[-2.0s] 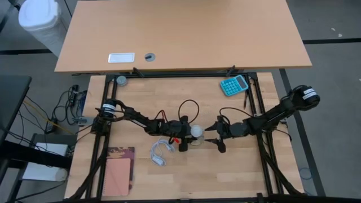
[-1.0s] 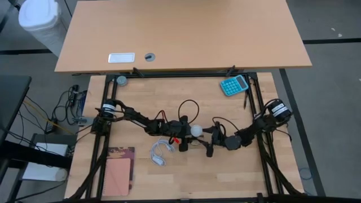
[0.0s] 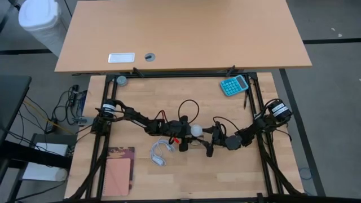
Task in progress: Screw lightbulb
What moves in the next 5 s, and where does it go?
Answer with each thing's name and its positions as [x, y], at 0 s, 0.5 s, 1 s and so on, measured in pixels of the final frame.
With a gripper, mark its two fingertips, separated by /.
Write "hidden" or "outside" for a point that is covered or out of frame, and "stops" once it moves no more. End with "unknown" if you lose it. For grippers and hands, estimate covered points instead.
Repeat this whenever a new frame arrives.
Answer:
robot's right gripper: [196, 138]/[199, 130] [197, 137]/[200, 129] [199, 138]/[203, 130] [195, 135]/[199, 127] [192, 131]/[196, 124] [191, 133]/[194, 125] [192, 132]/[193, 126] [192, 134]/[194, 128] [193, 138]/[191, 133] [193, 135]/[191, 129] [199, 131]/[198, 120]

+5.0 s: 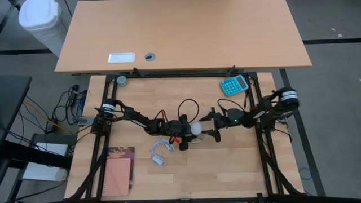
white light bulb: [196, 129] [196, 131] [196, 130] [196, 128] [196, 128] [196, 128] [196, 128] [197, 126] [202, 121] [212, 116] [219, 113]
robot's left gripper: [196, 132]/[197, 138] [196, 132]/[197, 139] [196, 131]/[197, 138] [195, 130]/[196, 137] [196, 130]/[196, 136] [195, 130]/[196, 136] [196, 130]/[196, 136] [196, 130]/[196, 136] [195, 130]/[196, 136] [195, 128]/[196, 134] [195, 123]/[196, 130]
robot's right gripper: [199, 131]/[198, 120] [202, 133]/[205, 123] [194, 136]/[197, 125] [202, 127]/[208, 118] [195, 135]/[199, 125] [197, 132]/[202, 122] [198, 135]/[203, 125] [195, 132]/[199, 122] [206, 128]/[212, 119] [210, 123]/[218, 116] [212, 123]/[219, 116]

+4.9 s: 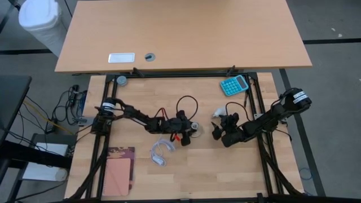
robot's left gripper: [195, 124]/[196, 130] [194, 124]/[196, 132] [193, 121]/[195, 132] [186, 127]/[185, 139] [168, 131]/[166, 144] [159, 131]/[157, 143] [157, 132]/[156, 143] [152, 131]/[151, 142] [149, 128]/[147, 140] [147, 126]/[145, 137] [147, 126]/[145, 138]
robot's right gripper: [212, 123]/[219, 116] [212, 124]/[219, 117] [212, 123]/[219, 117] [213, 137]/[217, 127] [228, 144]/[229, 133] [228, 145]/[228, 134] [228, 146]/[228, 134] [229, 149]/[228, 137] [229, 147]/[228, 135] [232, 151]/[229, 139] [235, 151]/[230, 140]

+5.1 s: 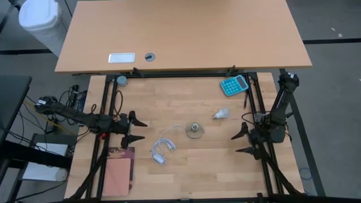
robot's left gripper: [147, 126]/[145, 138] [145, 125]/[143, 136] [142, 123]/[139, 134] stops
robot's right gripper: [236, 151]/[231, 139] [240, 145]/[234, 135] [238, 149]/[232, 137] [240, 144]/[234, 133] [239, 143]/[234, 133] [229, 117]/[230, 110] [241, 149]/[234, 137] [241, 152]/[233, 140] stops

